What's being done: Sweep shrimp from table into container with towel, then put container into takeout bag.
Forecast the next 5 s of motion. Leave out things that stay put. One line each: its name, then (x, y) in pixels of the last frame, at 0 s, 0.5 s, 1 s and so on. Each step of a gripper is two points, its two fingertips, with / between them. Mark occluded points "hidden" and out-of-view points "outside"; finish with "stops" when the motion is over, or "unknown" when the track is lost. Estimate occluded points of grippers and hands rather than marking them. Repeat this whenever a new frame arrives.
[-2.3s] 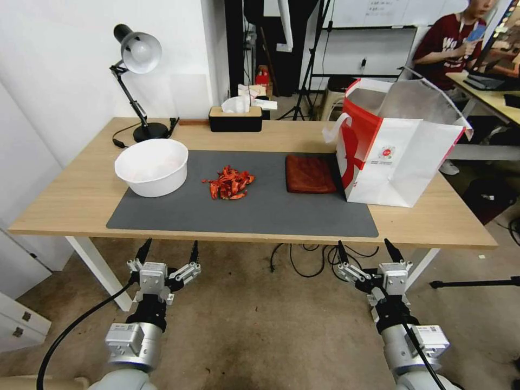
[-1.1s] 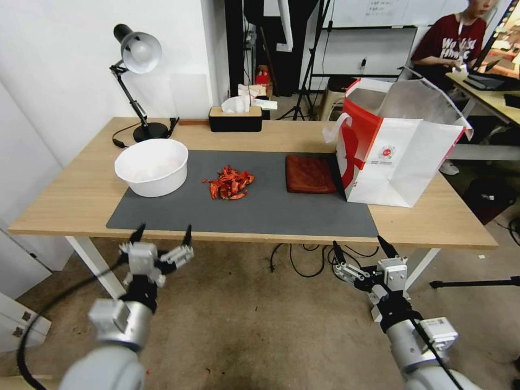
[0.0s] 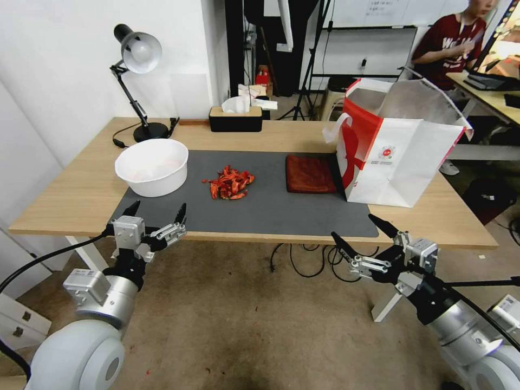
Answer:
robot's left gripper: (139, 203)/(183, 206) (139, 204)/(182, 207) (131, 206)/(174, 207) (125, 162)/(164, 165) (128, 125)/(161, 132) (134, 125)/(150, 155) (144, 148)/(142, 182) (146, 172)/(140, 203) (153, 168)/(145, 197) (153, 178)/(146, 198) (147, 186)/(146, 189)
robot's right gripper: (370, 217)/(334, 235) (379, 217)/(342, 231) (380, 218)/(342, 230) (378, 220)/(340, 232) (379, 222)/(342, 233) (380, 225)/(343, 236) (379, 227)/(342, 238) (378, 228)/(341, 239) (379, 231)/(342, 240) stops

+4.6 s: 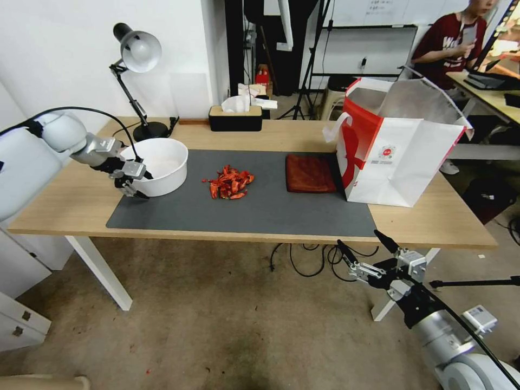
white plastic container: (152, 167) (151, 164) (146, 158) (161, 179) (188, 229) (202, 259) (209, 270) (216, 281) (220, 281) (223, 278) (225, 281)
robot's left gripper: (152, 180)/(146, 197) (146, 187)/(145, 187) (137, 187)/(137, 187) (144, 208)/(144, 208) (162, 256)/(162, 256) (175, 287)/(174, 287) (168, 310)/(168, 310) (177, 311)/(177, 311) (189, 289)/(189, 289) (193, 292)/(193, 292) (194, 294)/(194, 294)
robot's right gripper: (377, 232)/(341, 241) (377, 233)/(341, 243) (377, 234)/(341, 243) (375, 234)/(340, 244) (372, 235)/(337, 245) (376, 237)/(341, 246) (361, 238)/(327, 247) (361, 208)/(331, 216) (341, 178)/(314, 191) (344, 161)/(313, 161) (326, 161)/(297, 160)

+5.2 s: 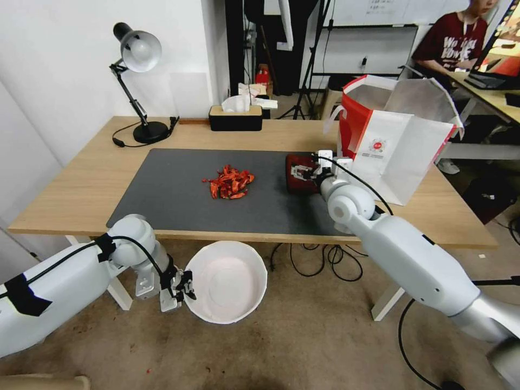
white plastic container: (225, 282) (224, 281) (223, 281) (223, 283) (223, 284) (221, 285) (220, 280) (220, 272) (220, 268) (218, 265) (218, 261)
dark red towel: (310, 174) (310, 174) (309, 174) (305, 174) (300, 172) (291, 164) (277, 152) (266, 150) (260, 156) (255, 166) (248, 173)
robot's left gripper: (194, 297)/(194, 297) (194, 295)/(194, 295) (194, 297)/(193, 297) (193, 300)/(193, 300) (192, 301)/(192, 301) (192, 302)/(192, 302) (189, 298)/(189, 298) (192, 290)/(192, 290) (194, 285)/(194, 285) (193, 282)/(192, 282) (191, 280)/(191, 280)
robot's right gripper: (322, 163)/(293, 162) (322, 169)/(293, 169) (321, 175)/(292, 175) (316, 177)/(294, 175) (302, 178)/(295, 178) (297, 173)/(294, 173) (278, 149)/(275, 149) (267, 148)/(265, 149) (270, 159)/(268, 160) (263, 170)/(261, 172) (260, 183)/(258, 184)

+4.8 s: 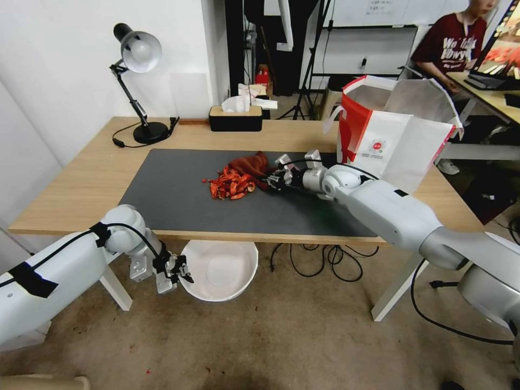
white plastic container: (218, 262) (218, 259) (216, 260) (215, 261) (219, 262) (221, 253) (221, 251) stops
pile of red shrimp: (230, 184) (224, 193) (222, 198) (220, 204) (219, 209) (217, 213) (214, 217) (210, 220) (208, 224) (208, 229) (208, 232)
dark red towel: (252, 170) (243, 179) (243, 185) (242, 191) (242, 197) (241, 204) (241, 209) (240, 216) (241, 220) (243, 222) (244, 210)
robot's left gripper: (191, 280)/(191, 280) (192, 278)/(191, 278) (192, 276)/(192, 276) (188, 277)/(188, 277) (190, 276)/(190, 276) (192, 265)/(192, 266) (190, 262)/(190, 262) (190, 259)/(189, 259) (190, 257)/(190, 257) (191, 258)/(191, 258) (187, 260)/(187, 260)
robot's right gripper: (261, 179)/(259, 180) (255, 189)/(253, 190) (252, 199)/(251, 200) (255, 209)/(254, 211) (254, 214)/(253, 216) (255, 221)/(254, 222) (253, 226)/(252, 227) (253, 231)/(252, 233) (254, 234)/(252, 235) (257, 231)/(256, 233) (258, 214)/(257, 216)

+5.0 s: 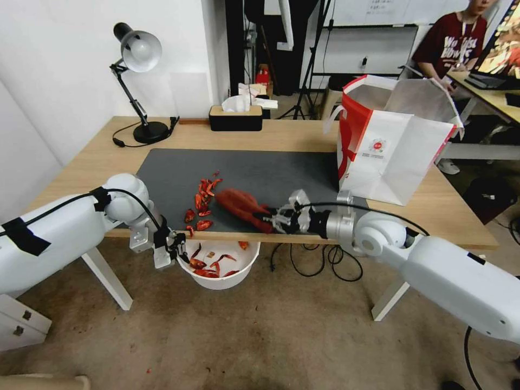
white plastic container: (218, 250) (207, 252) (201, 252) (198, 251) (196, 250) (194, 250) (191, 249) stops
pile of red shrimp: (208, 232) (203, 233) (200, 233) (197, 234) (194, 236) (191, 239) (189, 244) (190, 253) (190, 258) stops
dark red towel: (244, 209) (245, 163) (240, 153) (230, 165) (220, 180) (209, 195) (200, 206) (201, 217) (204, 230) (221, 213) (246, 179)
robot's left gripper: (187, 261)/(187, 261) (179, 266)/(178, 266) (171, 264)/(171, 264) (169, 266)/(168, 266) (167, 262)/(166, 263) (164, 260)/(164, 260) (161, 259)/(161, 259) (161, 257)/(161, 257) (162, 255)/(162, 255) (163, 254)/(163, 254) (161, 257)/(160, 257)
robot's right gripper: (258, 213)/(257, 214) (259, 154)/(257, 155) (250, 151)/(249, 152) (232, 172)/(231, 173) (224, 188)/(223, 189) (222, 207)/(221, 209) (214, 221)/(213, 223) (215, 232)/(214, 234) (221, 240)/(220, 242) (217, 243)/(217, 245) (211, 175)/(209, 177)

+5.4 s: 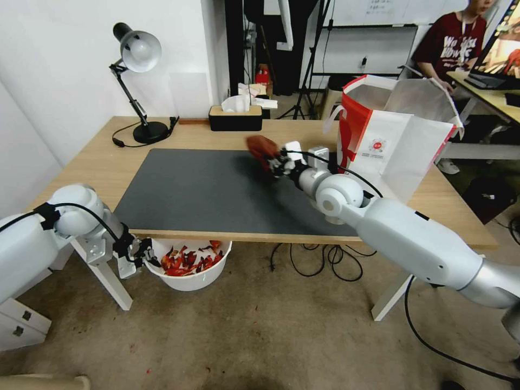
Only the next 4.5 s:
white plastic container: (188, 252) (185, 258) (183, 265) (182, 272) (184, 276) (188, 280) (177, 284) (166, 288) (157, 288) (152, 271)
pile of red shrimp: (190, 261) (189, 267) (187, 272) (186, 279) (188, 284) (191, 288) (182, 293) (173, 298) (165, 300) (162, 283)
dark red towel: (265, 154) (288, 165) (297, 175) (301, 183) stops
robot's left gripper: (158, 263)/(158, 264) (157, 270)/(156, 270) (155, 275)/(155, 275) (152, 285)/(152, 285) (155, 288)/(154, 288) (157, 293)/(156, 293) (150, 299)/(150, 300) (133, 310)/(133, 310) (128, 307)/(128, 307) (118, 295)/(118, 295)
robot's right gripper: (264, 155)/(261, 155) (295, 167)/(293, 168) (304, 172)/(296, 173) (313, 161)/(289, 163) (333, 162)/(302, 172) (375, 223)/(338, 228) (367, 228)/(332, 233) (373, 246)/(336, 248) (382, 254)/(344, 254) (375, 253)/(338, 254)

